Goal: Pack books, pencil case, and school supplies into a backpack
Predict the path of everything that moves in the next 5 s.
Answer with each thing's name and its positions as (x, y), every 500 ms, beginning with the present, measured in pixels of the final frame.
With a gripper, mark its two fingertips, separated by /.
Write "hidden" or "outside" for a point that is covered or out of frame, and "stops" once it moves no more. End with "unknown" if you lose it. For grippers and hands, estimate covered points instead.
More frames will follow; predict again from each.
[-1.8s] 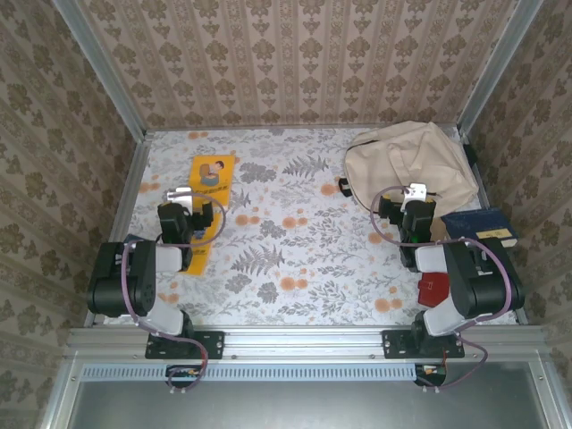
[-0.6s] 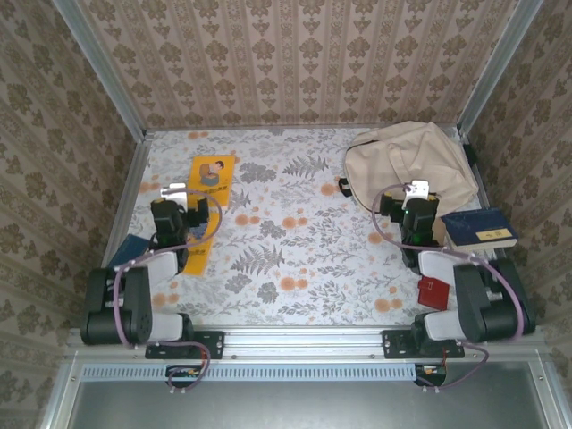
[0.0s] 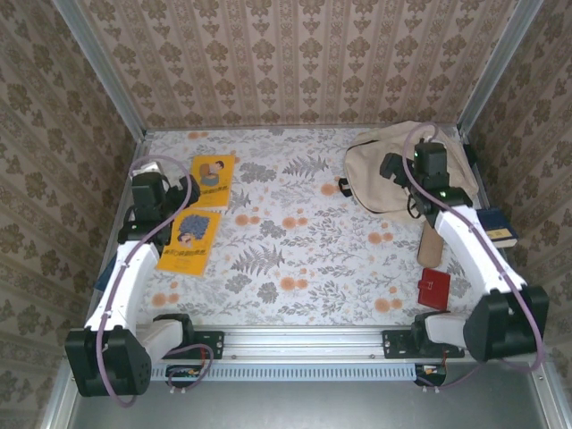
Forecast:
beige fabric backpack: (410, 171) (410, 171) (389, 174) (366, 180) (320, 205) (316, 209) (314, 206) (299, 200) stops
robot's left gripper: (155, 194)/(185, 179) (181, 202)/(209, 188) (204, 206)/(231, 195) (209, 205)/(236, 195) (209, 205)/(237, 194) (269, 203)/(289, 199) (281, 220)/(294, 217) (260, 197)/(275, 192) (303, 208)/(316, 209) (321, 222)/(332, 225) (320, 224)/(327, 226)
robot's right gripper: (391, 162)/(423, 173) (353, 160)/(374, 170) (344, 158)/(366, 167) (298, 181)/(319, 184) (279, 219)/(300, 217) (356, 205)/(374, 213) (356, 212)/(374, 220) (336, 218)/(353, 227) (357, 212)/(373, 223) (363, 219)/(378, 230) (362, 218)/(376, 229)

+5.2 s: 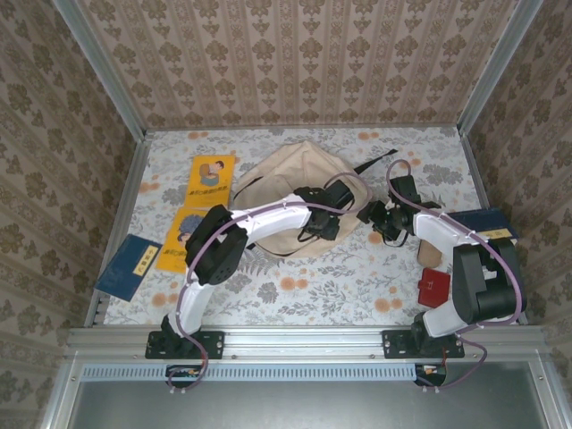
robot's left gripper: (322, 226)/(330, 229) (320, 226)/(328, 229) (321, 225)/(327, 226) (325, 223)/(325, 223) (319, 218)/(320, 218) (309, 227)/(312, 227) (308, 220)/(321, 220) (314, 223)/(321, 223) (314, 221)/(322, 221) (316, 221)/(316, 221) (298, 227)/(298, 227)
robot's right gripper: (362, 218)/(376, 229) (362, 218)/(375, 229) (361, 219)/(374, 230) (357, 219)/(369, 229) (348, 217)/(360, 225) (348, 220)/(355, 225) (348, 220)/(355, 225) (348, 221)/(354, 225) (348, 221)/(354, 225) (349, 222)/(354, 225) (354, 222)/(355, 222)

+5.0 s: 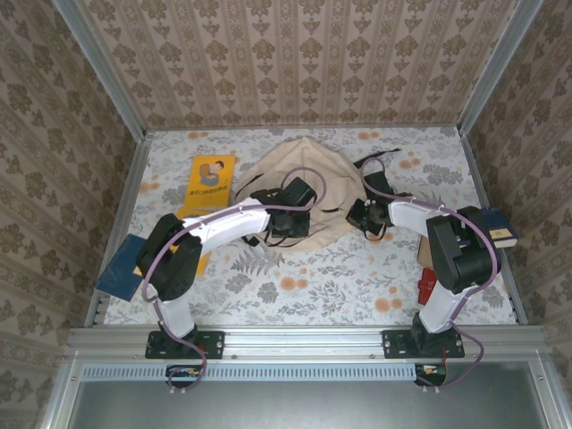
beige fabric backpack: (299, 195) (304, 191) (305, 190) (307, 190) (310, 190) (312, 190) (305, 193) (295, 198) (290, 200) (291, 199) (296, 197)
robot's left gripper: (298, 227)/(298, 227) (285, 228)/(285, 228) (294, 228)/(294, 228) (295, 229)/(295, 229) (278, 225)/(278, 225) (266, 218)/(266, 218) (284, 239)/(284, 239) (287, 242)/(287, 242) (294, 241)/(294, 241) (280, 231)/(280, 231) (263, 223)/(263, 223)
robot's right gripper: (354, 222)/(355, 222) (355, 214)/(362, 217) (332, 236)/(344, 246) (320, 237)/(325, 242) (335, 236)/(335, 236) (350, 230)/(351, 231) (343, 210)/(349, 212) (336, 226)/(353, 241) (317, 227)/(328, 245) (317, 233)/(319, 237) (338, 229)/(340, 232)

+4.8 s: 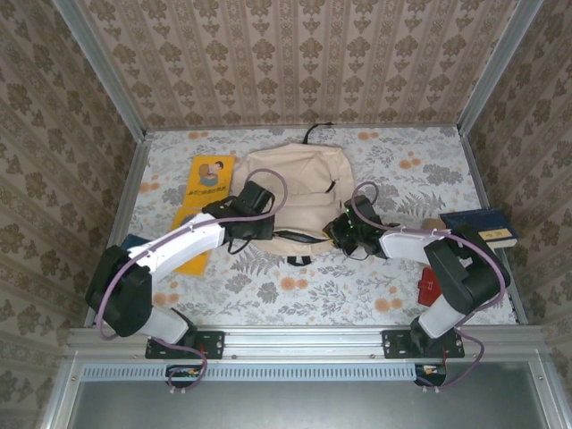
beige fabric backpack: (293, 198) (301, 195) (307, 196) (312, 198) stops
robot's left gripper: (264, 224)/(264, 224) (273, 225)/(273, 225) (302, 227)/(302, 227) (326, 231)/(326, 231) (308, 224)/(308, 224) (291, 217)/(291, 217) (299, 219)/(299, 219) (318, 222)/(318, 222) (314, 223)/(314, 223) stops
robot's right gripper: (327, 232)/(329, 234) (348, 216)/(357, 225) (329, 225)/(343, 245) (333, 229)/(341, 246) (342, 235)/(344, 240) (346, 235)/(347, 237) (350, 228)/(359, 241) (361, 242)/(368, 253) (345, 235)/(352, 245) (342, 236)/(347, 244) (339, 236)/(345, 246)

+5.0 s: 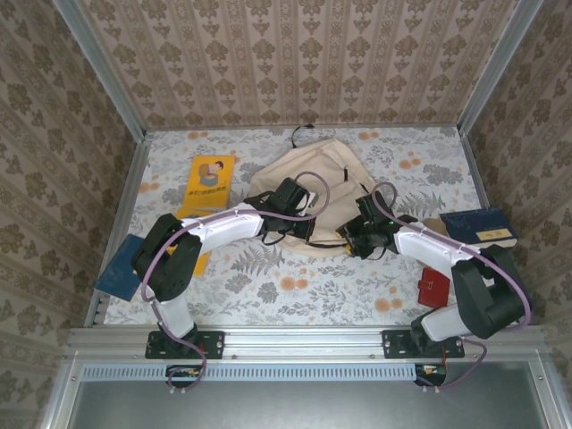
beige fabric backpack: (316, 198) (316, 198) (316, 198) (314, 194) (311, 190) (308, 189) stops
yellow book with blue illustration: (189, 240) (189, 240) (189, 240) (189, 240) (190, 240) (192, 239) (194, 239) (225, 250) (248, 258) stops
robot's left gripper: (312, 226)/(312, 226) (307, 225)/(307, 225) (294, 219)/(294, 219) (291, 216)/(291, 216) (252, 193)/(263, 193) (191, 221)/(213, 210) (196, 239)/(216, 227) (250, 249)/(270, 239) (220, 244)/(246, 230) (216, 269)/(234, 256) (222, 273)/(236, 263)
robot's right gripper: (339, 236)/(345, 246) (341, 239)/(342, 241) (346, 242)/(346, 243) (342, 238)/(343, 238) (301, 224)/(305, 229) (295, 213)/(315, 227) (306, 218)/(330, 230) (314, 224)/(338, 236) (304, 250)/(329, 251) (268, 249)/(285, 245) (271, 255)/(280, 253)

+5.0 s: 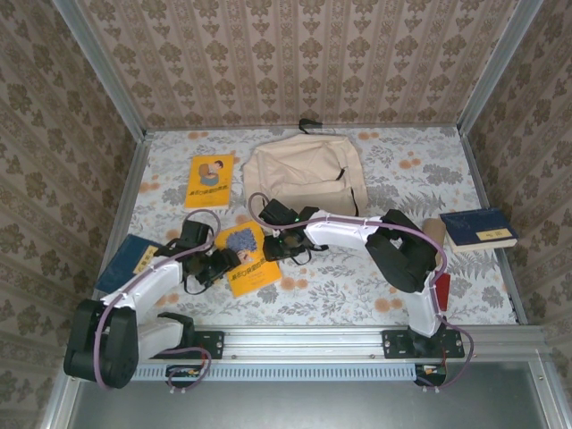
yellow book with blue illustration: (248, 258) (252, 257) (244, 246) (235, 234) (232, 218) (249, 185) (257, 164) (259, 161) (264, 166) (302, 180) (347, 197)
robot's left gripper: (222, 273)/(236, 262) (231, 273)/(244, 263) (240, 264)/(249, 254) (240, 257)/(242, 255) (224, 222)/(227, 219) (249, 190)/(252, 188) (261, 171)/(262, 168) (265, 166)/(265, 163) (263, 174)/(263, 170) (249, 201)/(268, 187) (302, 207)/(323, 210)
robot's right gripper: (270, 255)/(280, 253) (273, 256)/(280, 255) (272, 255)/(279, 254) (268, 257)/(278, 255) (260, 227)/(284, 228) (283, 203)/(299, 220) (284, 175)/(286, 199) (282, 170)/(282, 187) (282, 176)/(282, 179) (325, 185)/(327, 188) (399, 202)/(402, 205)

